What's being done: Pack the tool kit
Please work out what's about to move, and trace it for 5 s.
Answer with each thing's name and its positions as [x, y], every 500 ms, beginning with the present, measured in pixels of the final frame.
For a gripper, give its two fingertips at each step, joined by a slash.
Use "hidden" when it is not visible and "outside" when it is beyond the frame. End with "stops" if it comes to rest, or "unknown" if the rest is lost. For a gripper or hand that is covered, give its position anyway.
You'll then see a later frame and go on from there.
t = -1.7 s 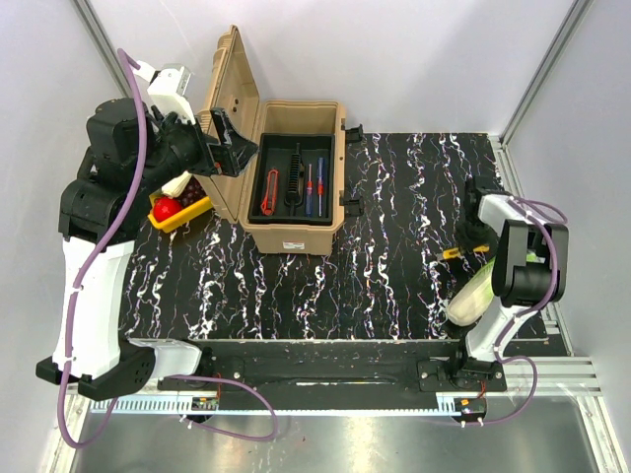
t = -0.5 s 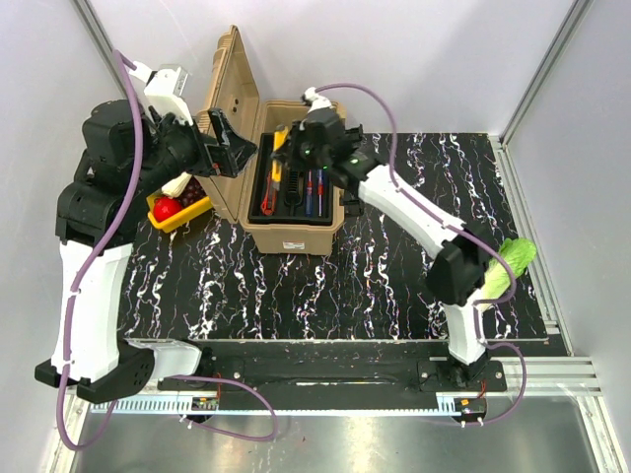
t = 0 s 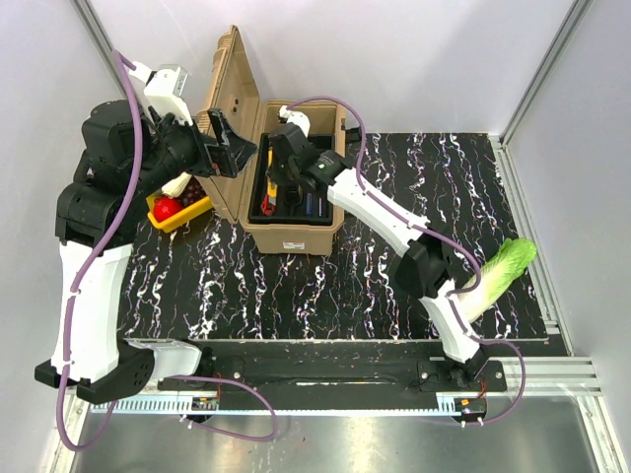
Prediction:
yellow utility knife: [271, 176] [276, 182] [281, 187] stops
tan toolbox with hinged lid: [273, 156] [273, 156] [273, 156] [273, 156] [273, 156] [274, 156] [277, 156] [282, 158] [286, 160] [289, 161] [292, 167]
robot's left gripper: [216, 140]/[254, 145] [216, 140]/[254, 145] [214, 139]/[253, 144] [190, 115]/[230, 109] [166, 101]/[193, 85] [200, 87]/[215, 78] [209, 96]/[235, 94] [222, 95]/[255, 101] [243, 104]/[269, 110] [248, 107]/[276, 112] [273, 130]/[301, 130]
robot's right gripper: [274, 174]/[276, 174] [273, 181]/[286, 181] [275, 177]/[292, 177] [335, 163]/[355, 167] [368, 185]/[392, 195] [358, 187]/[380, 197] [354, 186]/[376, 196] [352, 185]/[374, 195] [354, 187]/[376, 198] [356, 186]/[377, 197] [367, 187]/[389, 198]

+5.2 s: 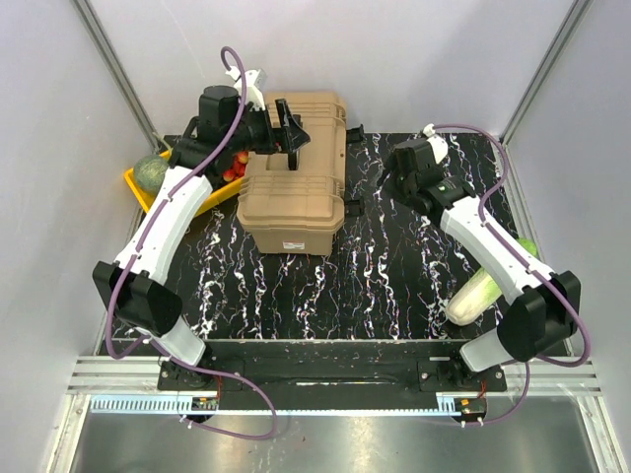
robot's left gripper: [280, 138]/[307, 137] [300, 169]/[326, 175] [288, 189]/[319, 200] [302, 191]/[331, 205] [305, 192]/[331, 204] [306, 191]/[333, 203] [306, 190]/[338, 203] [306, 190]/[338, 203] [297, 192]/[331, 207] [246, 179]/[283, 183] [238, 197]/[272, 197]
robot's right gripper: [375, 180]/[398, 193] [384, 195]/[403, 211] [377, 215]/[386, 234] [355, 207]/[359, 225] [349, 199]/[349, 216] [344, 201]/[345, 218] [346, 202]/[351, 219] [355, 205]/[361, 219] [378, 203]/[385, 209] [371, 200]/[371, 200] [364, 212]/[364, 212]

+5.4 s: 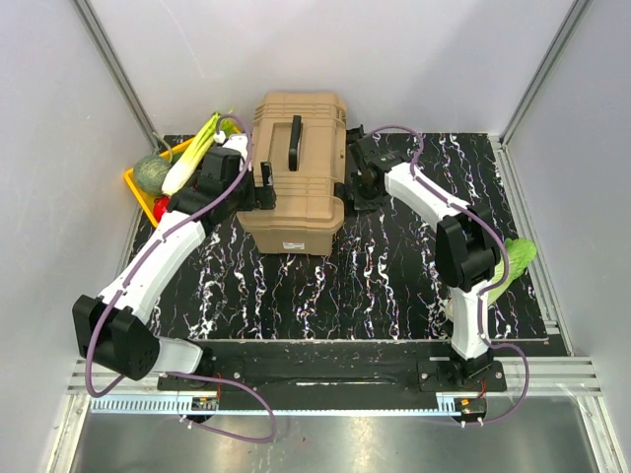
robot's left gripper: [241, 199]/[275, 199] [248, 203]/[280, 202] [244, 171]/[278, 171] [244, 144]/[277, 137] [250, 153]/[280, 142] [244, 146]/[273, 137] [243, 142]/[270, 131] [248, 146]/[275, 135] [249, 145]/[276, 134] [246, 146]/[273, 136] [236, 122]/[266, 115]
robot's right gripper: [360, 215]/[360, 215] [343, 220]/[343, 220] [381, 198]/[394, 207] [378, 165]/[387, 179] [367, 143]/[368, 155] [352, 135]/[351, 147] [347, 140]/[345, 151] [351, 131]/[345, 144] [349, 132]/[345, 144] [350, 133]/[352, 147] [369, 132]/[372, 135]

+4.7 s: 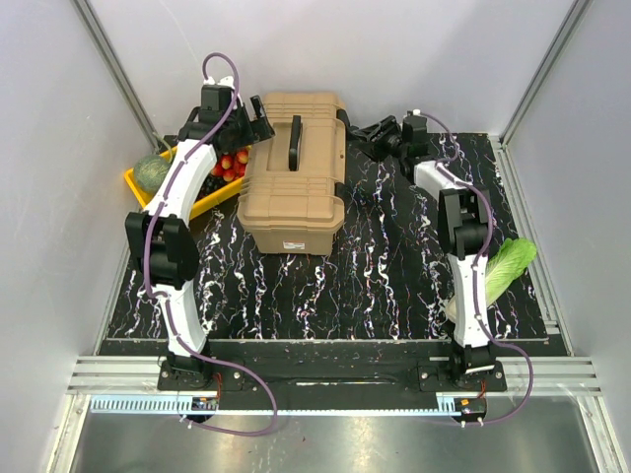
robot's left gripper: [242, 142]/[271, 133] [235, 121]/[266, 114] [236, 122]/[266, 116] [236, 133]/[266, 128] [250, 137]/[277, 133] [258, 136]/[282, 134] [260, 136]/[279, 134] stops
robot's right gripper: [353, 135]/[358, 146] [377, 125]/[377, 125] [371, 139]/[371, 139] [361, 135]/[361, 135] [358, 133]/[358, 133] [353, 133]/[353, 133] [349, 134]/[349, 134] [347, 135]/[347, 135] [345, 137]/[345, 137] [343, 139]/[343, 139] [334, 145]/[334, 145]

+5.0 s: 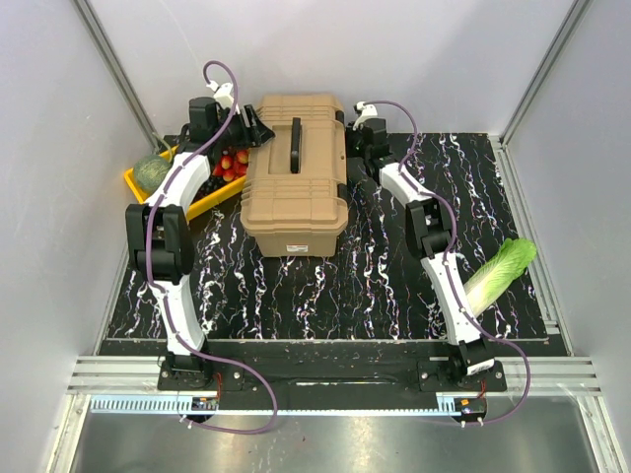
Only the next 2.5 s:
robot's left gripper: [261, 138]/[276, 136] [257, 140]/[280, 135] [243, 134]/[270, 127] [207, 174]/[241, 167] [175, 215]/[212, 204] [170, 231]/[207, 219]
robot's right gripper: [334, 145]/[334, 145] [341, 155]/[347, 156] [386, 144]/[411, 153] [417, 158]/[449, 171] [479, 175]/[513, 199] [506, 192]/[543, 219]

